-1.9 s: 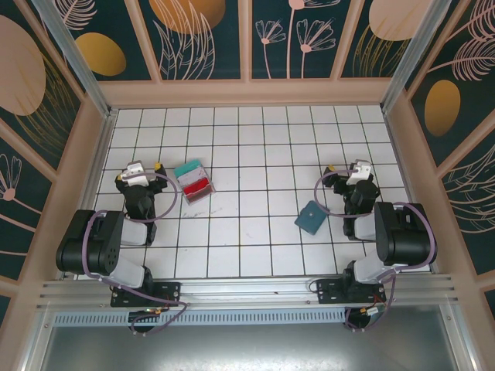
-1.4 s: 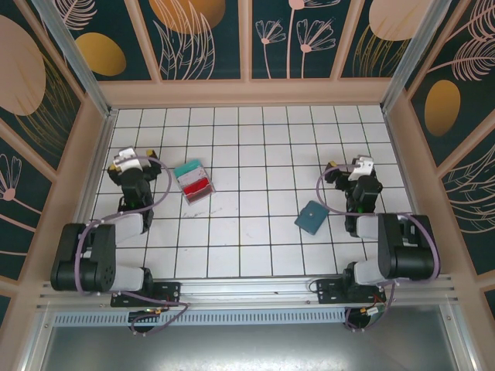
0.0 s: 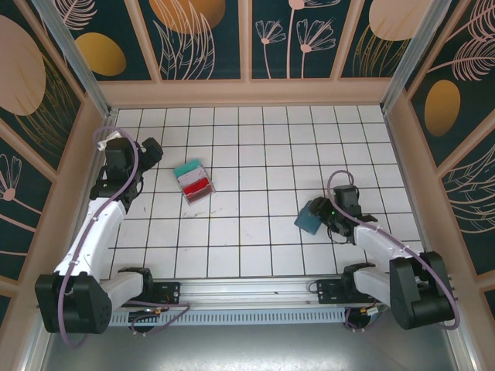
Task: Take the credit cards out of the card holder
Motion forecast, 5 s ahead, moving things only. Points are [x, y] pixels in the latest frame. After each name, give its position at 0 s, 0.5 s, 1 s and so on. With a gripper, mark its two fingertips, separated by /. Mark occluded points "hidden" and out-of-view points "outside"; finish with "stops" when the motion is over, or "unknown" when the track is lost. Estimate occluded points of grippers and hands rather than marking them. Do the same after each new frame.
blue card holder: [310, 217] [272, 221] [268, 222] [265, 222] [263, 221] [260, 221] [260, 221] [260, 221] [258, 221] [255, 219] [254, 219]
robot's left gripper: [129, 160]/[152, 143] [133, 163]/[154, 147] [140, 168]/[159, 155] [172, 177]/[190, 170] [237, 202]/[251, 201] [256, 214]/[264, 215] [257, 216]/[266, 217] [260, 215]/[261, 215] [255, 212]/[256, 212] [253, 203]/[254, 203] [253, 204]/[253, 204]
robot's right gripper: [312, 204]/[324, 213] [273, 206]/[285, 212] [269, 214]/[281, 220] [260, 214]/[272, 218] [285, 203]/[297, 208] [292, 209]/[305, 215] [291, 209]/[305, 215] [285, 211]/[295, 216] [268, 213]/[279, 217] [262, 209]/[276, 214] [256, 209]/[270, 213]

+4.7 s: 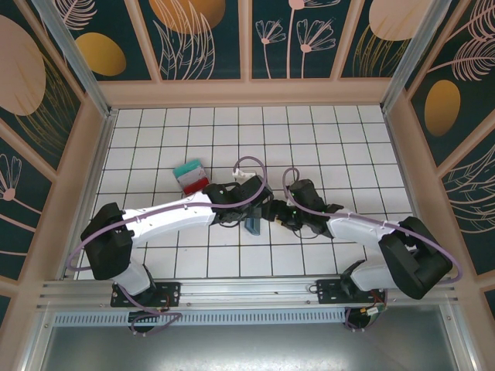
robot's left gripper: [253, 204]/[253, 204] [253, 204]/[253, 204] [254, 201]/[254, 201] [231, 206]/[232, 206] [227, 208]/[244, 205] [238, 214]/[252, 211] [238, 218]/[251, 216] [243, 218]/[255, 217] [252, 214]/[265, 212] [257, 214]/[268, 213] [259, 212]/[268, 212]
robot's right gripper: [260, 211]/[275, 216] [255, 210]/[270, 214] [255, 211]/[266, 214] [269, 214]/[270, 214] [269, 214]/[269, 214] [269, 215]/[269, 215] [269, 214]/[269, 214] [268, 214]/[269, 214] [268, 214]/[269, 214] [272, 209]/[276, 210] [274, 209]/[276, 210]

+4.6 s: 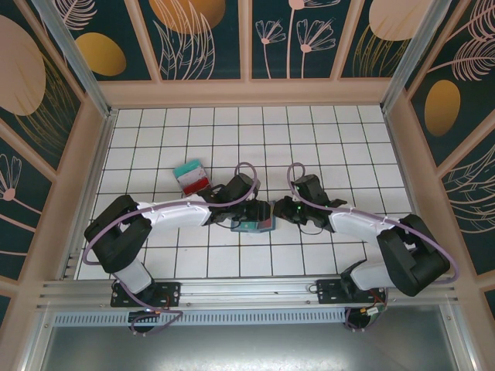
red credit card: [265, 216] [264, 216] [263, 214] hidden hidden hidden hidden hidden hidden hidden [241, 215]
robot's left gripper: [259, 213]/[270, 213] [257, 212]/[266, 211] [239, 210]/[247, 209] [237, 208]/[242, 208] [240, 213]/[243, 213] [229, 209]/[235, 209] [235, 211]/[245, 209] [234, 214]/[244, 212] [233, 215]/[242, 213] [236, 215]/[245, 214] [243, 214]/[253, 213]
robot's right gripper: [273, 208]/[277, 209] [274, 210]/[275, 210] [267, 203]/[267, 203] [265, 203]/[265, 203] [257, 201]/[257, 201] [262, 201]/[262, 201] [264, 204]/[264, 204] stops

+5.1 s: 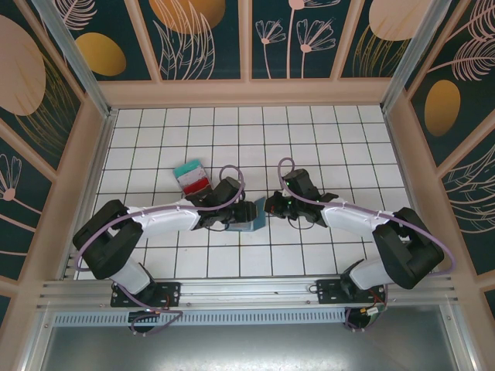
robot's left gripper: [245, 213]/[256, 212] [252, 212]/[261, 211] [258, 213]/[266, 213] [238, 207]/[246, 206] [235, 212]/[242, 211] [234, 213]/[242, 211] [235, 214]/[244, 212] [239, 214]/[252, 213] [247, 216]/[258, 214] [251, 209]/[261, 208] [260, 207]/[269, 205]

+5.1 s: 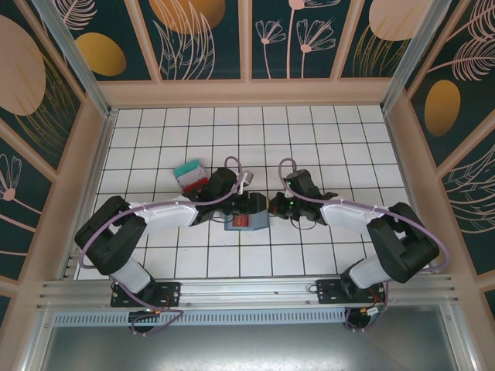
red credit card: [241, 215] [241, 215] [241, 215] [241, 215] [241, 215] [241, 215] [241, 215] [241, 215] [243, 215] [253, 213] [261, 207]
robot's left gripper: [261, 206]/[270, 205] [245, 193]/[251, 191] [229, 206]/[234, 204] [227, 212]/[232, 210] [227, 214]/[231, 213] [227, 215]/[231, 214] [228, 215]/[231, 214] [228, 215]/[231, 214] [229, 215]/[230, 215] [229, 215]/[230, 215] [226, 209]/[233, 207]
robot's right gripper: [268, 206]/[268, 206] [271, 201]/[278, 203] [254, 202]/[258, 202] [249, 207]/[251, 208] [248, 211]/[251, 212] [247, 212]/[250, 213] [246, 212]/[248, 213] [246, 213]/[246, 213] [250, 213]/[250, 213] [260, 212]/[260, 212] [269, 205]/[269, 205]

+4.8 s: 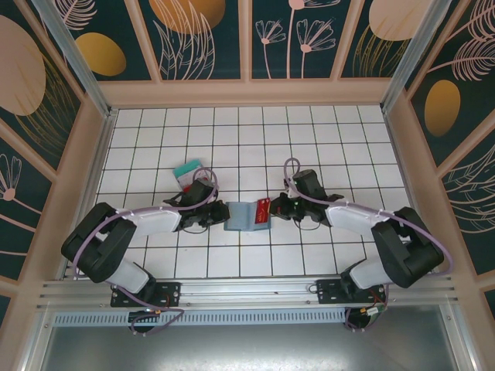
red credit card: [262, 211] [260, 201] [257, 191] [251, 184] [237, 181] hidden hidden hidden hidden hidden [196, 187]
robot's left gripper: [227, 215]/[230, 214] [239, 193]/[245, 190] [248, 185]/[251, 182] [250, 180]/[250, 179] [235, 174]/[236, 174] [216, 172]/[217, 172] [208, 179]/[208, 180] [203, 183]/[203, 184] [197, 177]/[205, 189] [194, 161]/[207, 175] [204, 154]/[220, 157]
robot's right gripper: [268, 208]/[268, 208] [268, 195]/[268, 195] [264, 186]/[264, 186] [264, 185]/[266, 187] [262, 186]/[273, 187] [261, 191]/[277, 184] [265, 191]/[282, 183] [265, 192]/[282, 183] [265, 193]/[282, 184] [261, 194]/[280, 188] [265, 201]/[272, 201]

